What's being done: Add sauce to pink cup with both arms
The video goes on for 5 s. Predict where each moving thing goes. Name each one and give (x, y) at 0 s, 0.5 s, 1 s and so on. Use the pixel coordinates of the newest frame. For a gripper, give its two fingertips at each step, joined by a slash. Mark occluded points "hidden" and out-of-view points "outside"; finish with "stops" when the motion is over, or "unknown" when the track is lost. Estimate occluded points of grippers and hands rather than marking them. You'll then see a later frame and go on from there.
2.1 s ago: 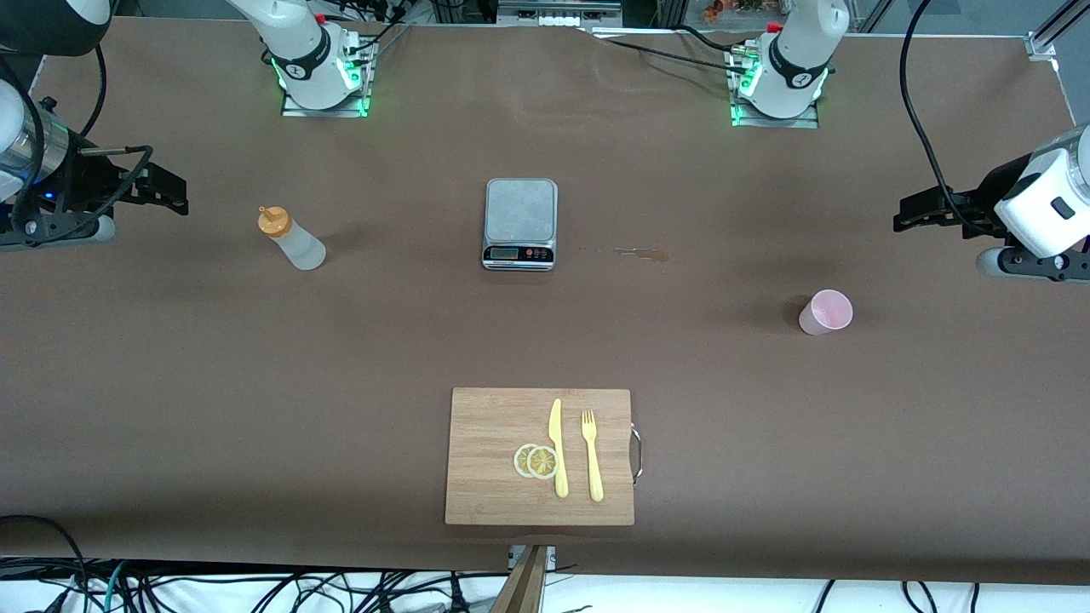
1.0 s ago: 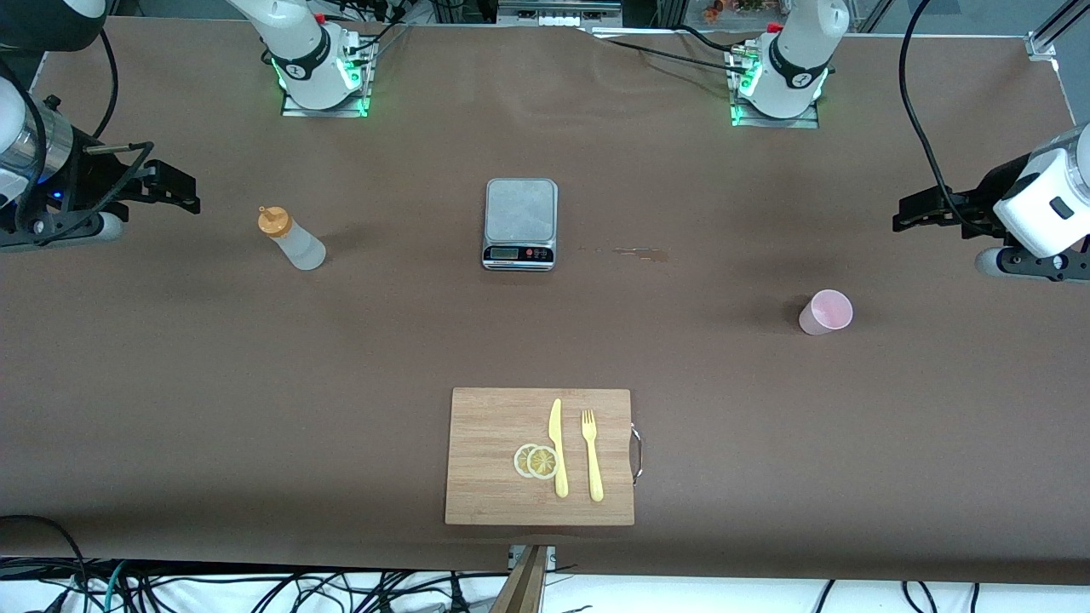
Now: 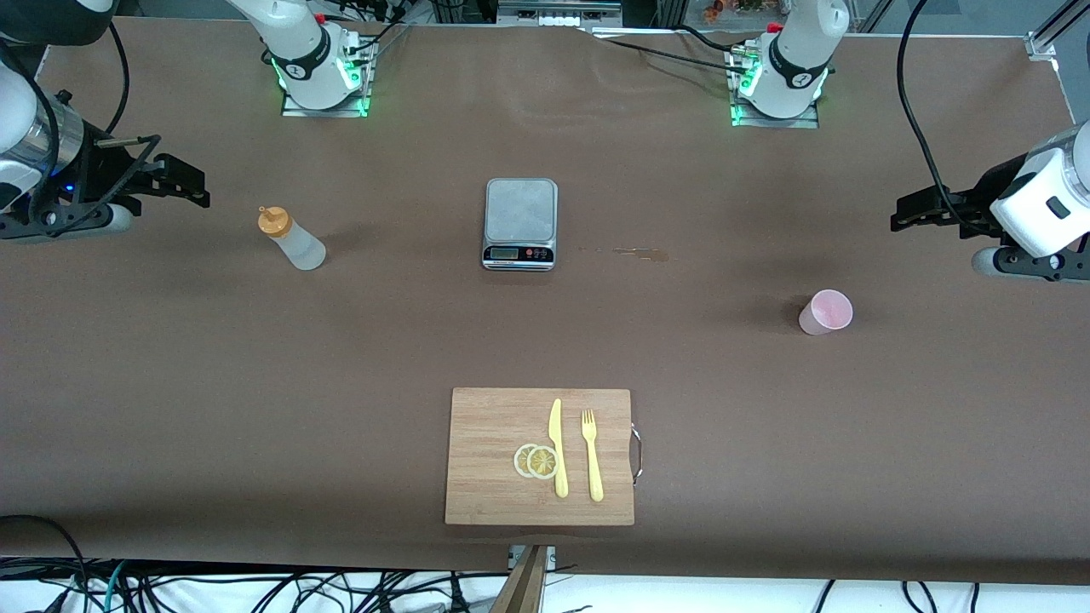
pink cup: (826, 312) (826, 312) (826, 312) (826, 312) (826, 312) (826, 312) (826, 312) (826, 312) (818, 311) (779, 305) hidden
robot's left gripper: (896, 223)/(958, 230) (895, 224)/(958, 230) (894, 226)/(957, 233) (879, 266)/(936, 269) (857, 305)/(907, 311) (843, 308)/(889, 313) (832, 309)/(876, 314) (831, 311)/(861, 315) (841, 315)/(843, 315) (803, 311)/(805, 311) (668, 255)/(670, 255)
robot's right gripper: (141, 209)/(205, 202) (140, 207)/(203, 200) (138, 207)/(201, 200) (137, 208)/(200, 201) (140, 214)/(202, 205) (121, 213)/(186, 203) (144, 203)/(199, 171) (160, 222)/(184, 167) (188, 222)/(190, 167) (224, 238)/(220, 190) (258, 249)/(254, 207)

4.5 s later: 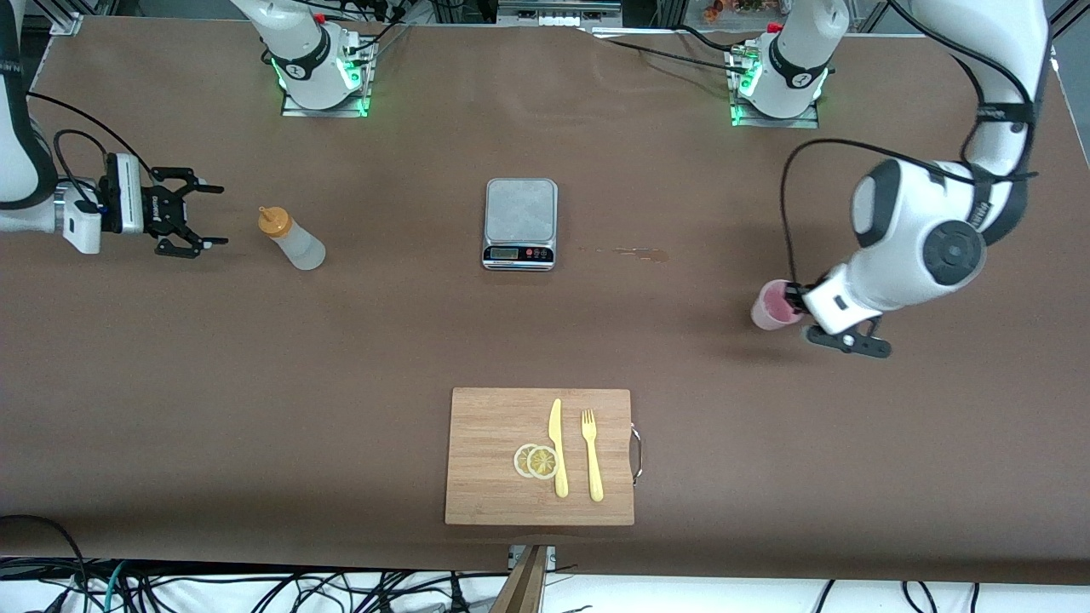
pink cup: (777, 305) hidden hidden hidden hidden hidden (521, 203) stops
sauce bottle with orange cap: (293, 240) (296, 237) (300, 234) (304, 232) (308, 234) (312, 235) (321, 236) (342, 231) (364, 227) (390, 217) (423, 197)
robot's left gripper: (797, 309)/(799, 309) (657, 249)/(659, 249) (561, 198)/(562, 198) (538, 197)/(540, 197) (532, 198)/(541, 199) (526, 194)/(569, 195) (624, 218)/(680, 215) (788, 243)/(846, 240) (892, 244)/(952, 252) (920, 230)/(984, 243) (914, 231)/(977, 245)
robot's right gripper: (226, 239)/(222, 192) (262, 249)/(257, 207) (301, 244)/(294, 203) (315, 241)/(306, 200) (332, 240)/(323, 199) (336, 227)/(331, 207) (344, 234)/(340, 223) (365, 248)/(361, 235) (386, 244)/(383, 231) (420, 228)/(419, 214) (447, 207)/(448, 193)

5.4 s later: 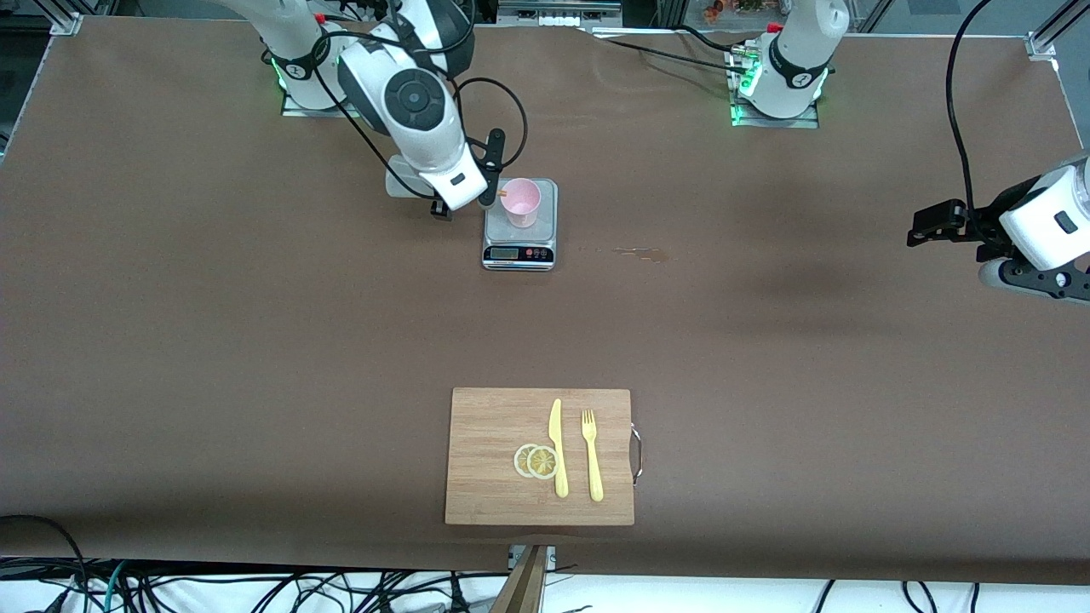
sauce bottle with orange cap: (434, 180) (445, 175) (448, 175) (450, 174) (450, 171) (453, 172) (453, 172) (447, 176) (422, 190) (378, 212) (338, 231)
robot's right gripper: (451, 201)/(453, 187) (455, 196)/(458, 183) (455, 198)/(457, 185) (454, 195)/(456, 182) (451, 191)/(452, 179) (456, 193)/(457, 181) (456, 193)/(457, 180) (454, 195)/(456, 182) (433, 207)/(435, 192) (394, 226)/(393, 209) (369, 244)/(365, 226)

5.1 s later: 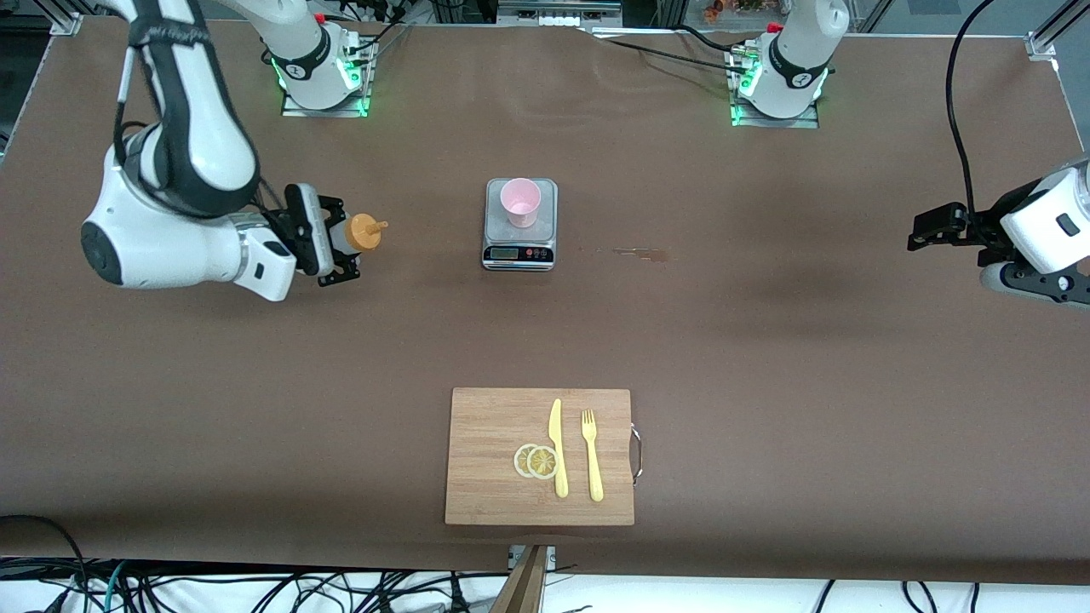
sauce bottle with orange cap: (330, 235) (352, 248) (373, 261) (375, 259) (370, 253) stops
robot's right gripper: (368, 248)/(364, 229) (383, 258)/(377, 242) (401, 263)/(395, 246) (410, 251)/(402, 230) (384, 271)/(367, 230) (335, 266)/(313, 226) (276, 264)/(255, 217) (221, 259)/(218, 204) (182, 252)/(209, 201) (170, 246)/(222, 217) (158, 230)/(221, 214)

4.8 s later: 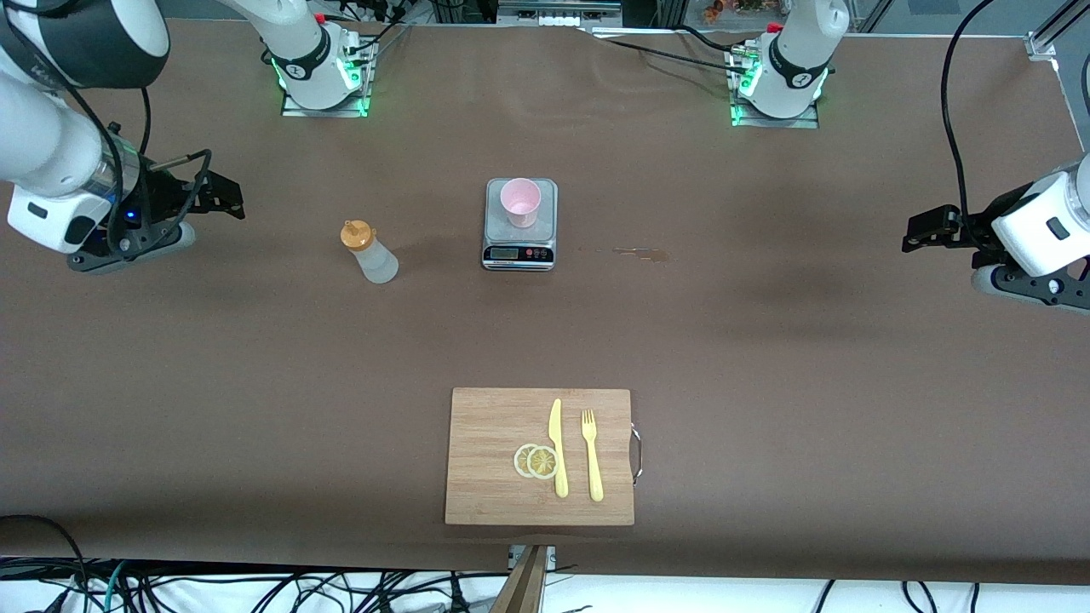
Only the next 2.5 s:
robot's right gripper: (178, 232)/(238, 214) (142, 231)/(206, 215) (136, 229)/(202, 213) stops

